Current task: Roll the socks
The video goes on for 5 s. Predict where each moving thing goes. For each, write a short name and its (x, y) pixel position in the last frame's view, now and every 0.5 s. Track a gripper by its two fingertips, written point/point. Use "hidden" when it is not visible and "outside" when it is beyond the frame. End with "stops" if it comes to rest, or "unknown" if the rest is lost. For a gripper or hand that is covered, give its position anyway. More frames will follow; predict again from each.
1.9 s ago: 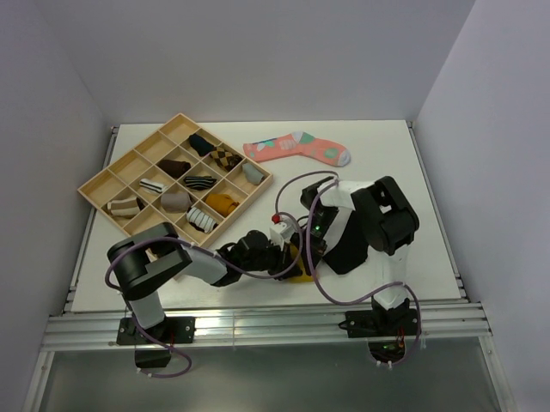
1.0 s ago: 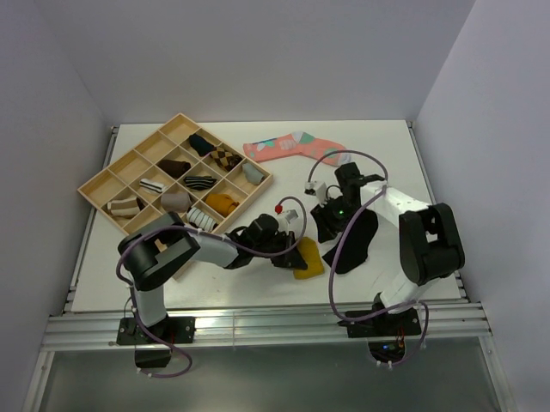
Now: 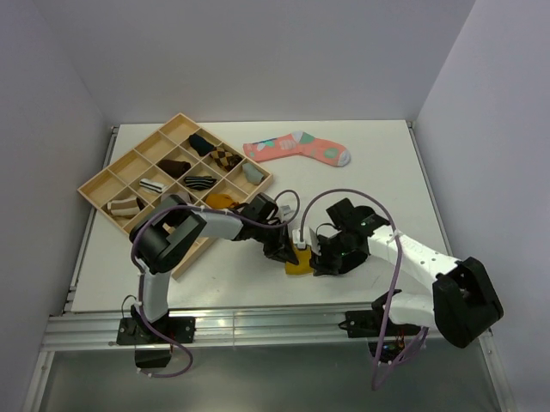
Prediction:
robot's left gripper: (296, 263)/(296, 263) (296, 264)/(296, 264) (295, 264)/(296, 264) (287, 261)/(289, 259) (280, 260)/(284, 259) (286, 248)/(294, 252) (292, 256)/(300, 262) (293, 260)/(301, 266) (302, 261)/(302, 261) (300, 259)/(300, 259) (295, 257)/(295, 257)
robot's right gripper: (314, 274)/(312, 260) (306, 274)/(304, 259) (303, 269)/(303, 266) (302, 266)/(302, 264) (304, 265)/(304, 264) (305, 265)/(305, 265) (306, 266)/(306, 265) (307, 265)/(308, 265) (310, 266)/(313, 262) (309, 253)/(314, 244) (321, 239)/(326, 232)

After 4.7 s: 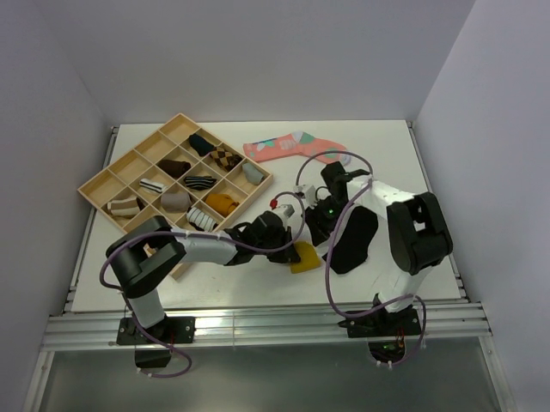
yellow sock: (304, 257) (301, 256) (301, 257) (301, 258) (300, 259) (295, 261) (293, 260) (293, 260) (295, 259) (297, 259) (300, 257)
robot's left gripper: (298, 259)/(298, 259) (293, 257)/(293, 257) (295, 258)/(295, 258) (296, 259)/(296, 259) (297, 260)/(298, 260) (290, 260)/(292, 260) (276, 259)/(280, 257) (271, 246)/(279, 248) (279, 254)/(289, 259) (288, 254)/(295, 258) (295, 255)/(299, 256)
robot's right gripper: (314, 245)/(320, 237) (327, 243)/(331, 235) (320, 261)/(320, 244) (310, 270)/(307, 253) (309, 266)/(308, 259) (304, 265)/(303, 260) (301, 264)/(301, 261) (300, 263)/(300, 260) (300, 262)/(301, 259) (303, 261)/(304, 259) (305, 262)/(309, 255)

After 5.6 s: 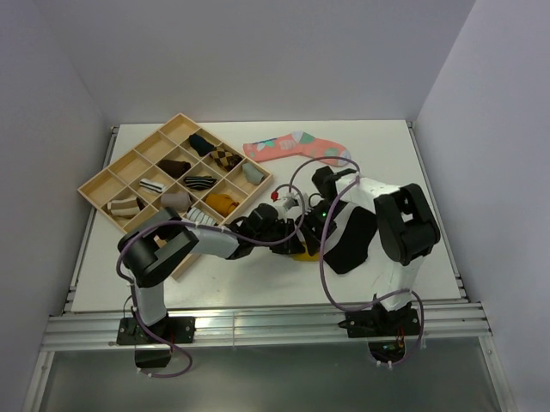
robot's left gripper: (299, 250)/(303, 250) (299, 249)/(303, 249) (298, 252)/(302, 252) (299, 254)/(303, 254) (300, 255)/(303, 254) (299, 256)/(302, 256) (286, 250)/(293, 248) (272, 250)/(279, 242) (286, 254)/(294, 241) (292, 256)/(299, 243) (295, 256)/(301, 243)
robot's right gripper: (310, 254)/(317, 245) (321, 245)/(326, 231) (326, 260)/(327, 240) (316, 269)/(313, 248) (315, 270)/(312, 251) (313, 264)/(312, 256) (309, 257)/(309, 252) stops

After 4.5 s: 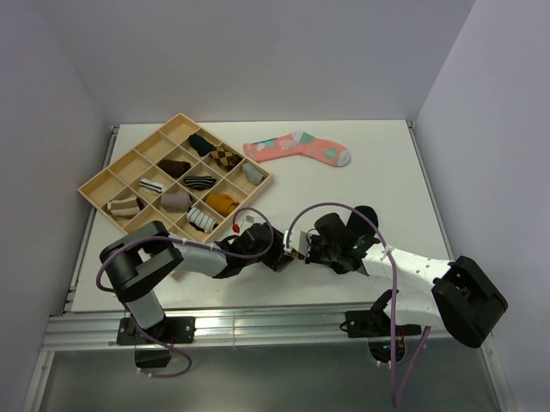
yellow sock: (299, 252) (298, 252) (298, 252) (296, 244) (232, 208) (176, 214) (154, 224) stops
robot's left gripper: (292, 256)/(299, 243) (295, 256)/(302, 243) (301, 252)/(303, 249) (296, 243)/(298, 240) (244, 211)/(246, 208) (147, 211)/(148, 208) (144, 223)/(145, 219) (144, 226)/(144, 223) (144, 225)/(144, 221) (144, 227)/(146, 221) (132, 222)/(139, 206)
robot's right gripper: (310, 255)/(310, 250) (309, 256)/(310, 251) (311, 259)/(312, 254) (308, 251)/(312, 231) (322, 226)/(331, 207) (321, 223)/(330, 205) (320, 222)/(328, 204) (320, 224)/(328, 206) (321, 225)/(329, 208) (321, 227)/(329, 210) (322, 230)/(330, 213)

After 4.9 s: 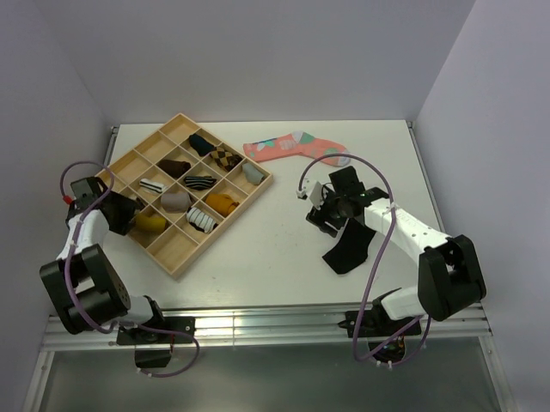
black sock: (353, 241) (353, 241) (353, 241) (353, 241) (353, 241) (352, 241) (331, 232) (313, 227) stops
robot's left gripper: (133, 223)/(139, 208) (129, 200)/(137, 185) (156, 190)/(165, 177) (164, 187)/(173, 176) (166, 187)/(174, 176) (167, 186)/(175, 175) (168, 185)/(176, 175) (172, 185)/(181, 175) (184, 189)/(192, 180) (190, 187)/(199, 179) (197, 189)/(206, 180)
robot's right gripper: (322, 230)/(330, 213) (330, 241)/(338, 224) (340, 264)/(346, 247) (333, 274)/(338, 256) (331, 274)/(337, 258) (332, 272)/(336, 262) (311, 253)/(313, 246) (296, 264)/(297, 252) (298, 263)/(301, 246) (298, 268)/(301, 254) (300, 263)/(302, 257)

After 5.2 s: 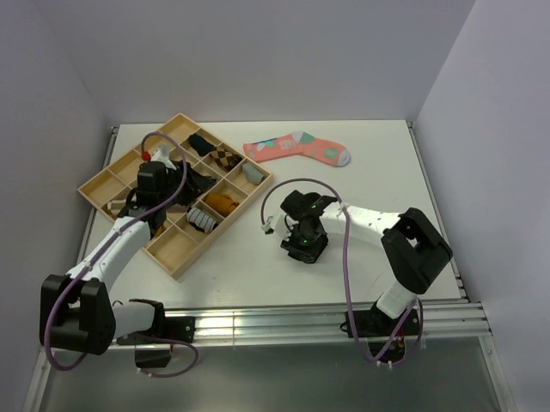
robot's left gripper: (205, 189)/(213, 182) (237, 209)/(244, 207) (276, 221)/(281, 223) (303, 228)/(307, 231) (311, 239)/(313, 242) (310, 243)/(313, 247) (309, 239)/(313, 242) (310, 244)/(314, 248) (310, 248)/(313, 251) (313, 247)/(314, 248) (316, 245)/(316, 245)
robot's right gripper: (305, 261)/(307, 257) (308, 256)/(309, 254) (313, 252)/(314, 251) (315, 254)/(316, 254) (316, 252)/(317, 252) (317, 250)/(318, 250) (318, 251)/(319, 251) (318, 249)/(319, 248) (320, 245)/(321, 245) (324, 246)/(325, 245) (327, 242)/(334, 239)

